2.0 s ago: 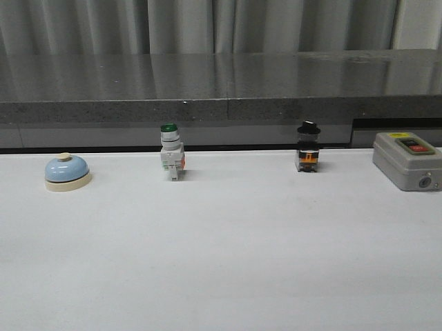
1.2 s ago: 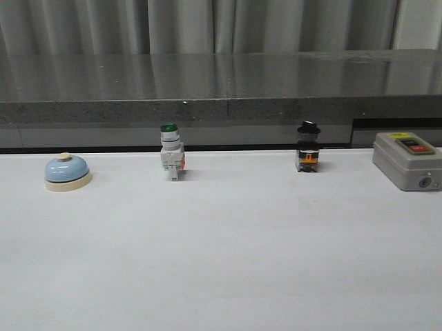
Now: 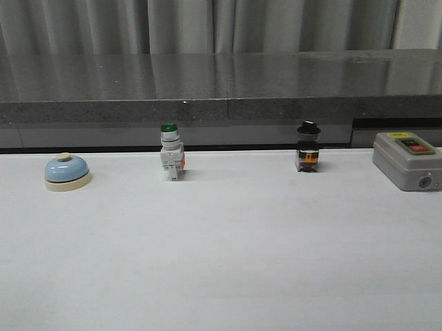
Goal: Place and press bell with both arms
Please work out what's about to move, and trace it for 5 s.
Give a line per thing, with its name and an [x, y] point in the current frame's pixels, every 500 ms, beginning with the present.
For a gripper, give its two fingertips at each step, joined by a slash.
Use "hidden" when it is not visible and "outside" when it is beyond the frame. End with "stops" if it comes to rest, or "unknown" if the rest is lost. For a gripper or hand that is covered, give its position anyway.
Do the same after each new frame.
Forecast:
blue bell with cream base: [67, 173] [67, 173] [67, 173] [67, 173] [67, 173] [67, 173] [85, 118] [171, 113] [236, 181] [233, 201] [232, 205]
robot's left gripper: outside outside [15, 112]/[63, 107] [40, 159]/[84, 155] [49, 176]/[88, 173] [53, 182]/[84, 179] [56, 119]/[88, 116] [155, 110]/[187, 110] [223, 193]/[257, 202] [219, 201]/[258, 213] [220, 165]/[248, 170]

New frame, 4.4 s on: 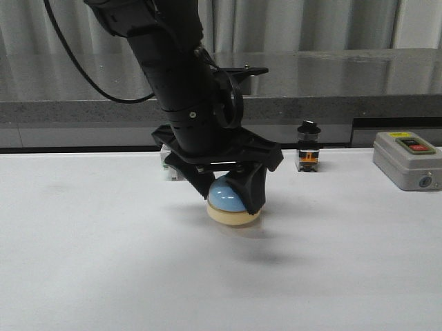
blue bell with cream base: [233, 200] [232, 204] [231, 208] [229, 212] stops
robot's left gripper: [219, 202]/[256, 213] [221, 185]/[257, 194] [161, 91]/[162, 91] [10, 79]/[10, 79] outside outside stops

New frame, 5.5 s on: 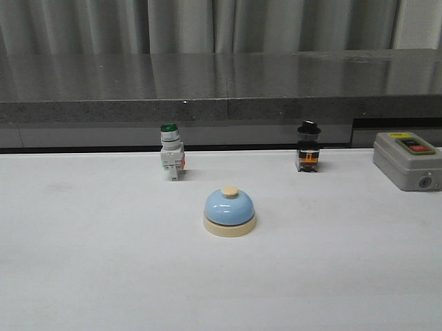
robot's right gripper: outside outside [328, 65]/[328, 65] [242, 144]/[242, 144] [227, 194]/[227, 194] [250, 140]/[250, 140] [397, 85]/[397, 85] outside outside stops

